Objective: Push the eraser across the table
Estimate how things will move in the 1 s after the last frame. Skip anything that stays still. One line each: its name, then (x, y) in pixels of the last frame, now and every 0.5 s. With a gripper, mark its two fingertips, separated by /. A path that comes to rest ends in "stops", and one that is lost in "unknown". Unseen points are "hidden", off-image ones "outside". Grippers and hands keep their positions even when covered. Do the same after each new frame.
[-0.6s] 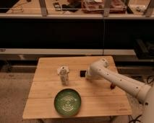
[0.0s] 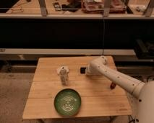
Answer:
black eraser: (85, 70) (84, 68) (83, 65)
robot's right gripper: (87, 73)/(86, 73) (86, 70)/(85, 70) (84, 68)/(84, 68)

